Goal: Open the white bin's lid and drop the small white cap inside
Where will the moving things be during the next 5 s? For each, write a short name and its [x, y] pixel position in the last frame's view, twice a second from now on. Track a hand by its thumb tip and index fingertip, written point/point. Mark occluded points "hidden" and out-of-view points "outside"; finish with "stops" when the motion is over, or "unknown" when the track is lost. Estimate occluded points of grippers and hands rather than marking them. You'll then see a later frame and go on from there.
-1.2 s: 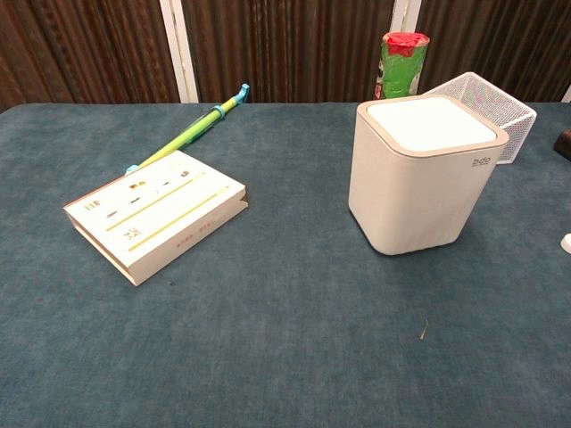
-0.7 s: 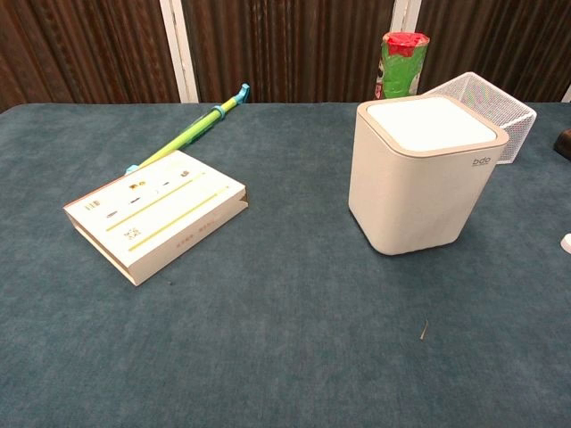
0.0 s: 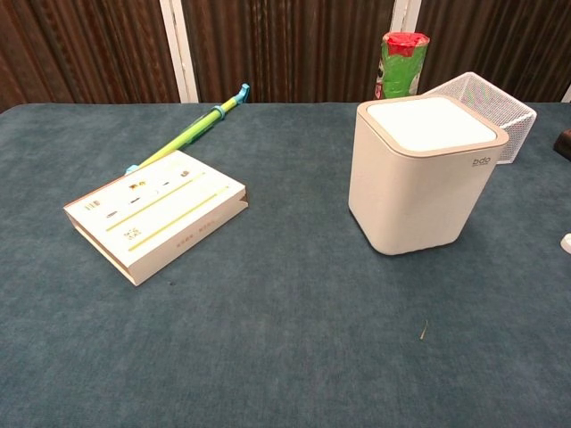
white bin lid: [431, 123] [431, 123] [428, 123] [422, 105] [413, 78] stops
five-fingered robot hand: outside [520, 156]/[473, 110] [493, 172]/[449, 127] [491, 174]/[447, 128] outside outside outside outside outside [569, 251]/[569, 221] [569, 253]/[566, 224]

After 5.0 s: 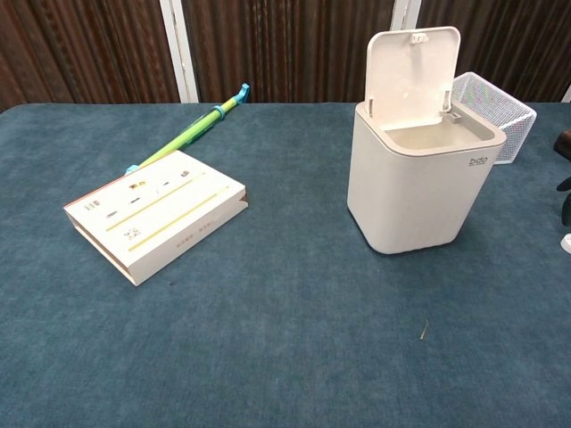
small white cap: [569, 243] [569, 243] [569, 243] [569, 246] [569, 243] hidden hidden [509, 109] hidden hidden hidden
five-fingered robot hand: [569, 253]/[566, 224] [569, 255]/[567, 232] [569, 255]/[567, 233] [569, 256]/[569, 235] [569, 253]/[569, 232] outside outside [520, 123]/[508, 91] [521, 135]/[498, 57] [542, 149]/[507, 23] outside

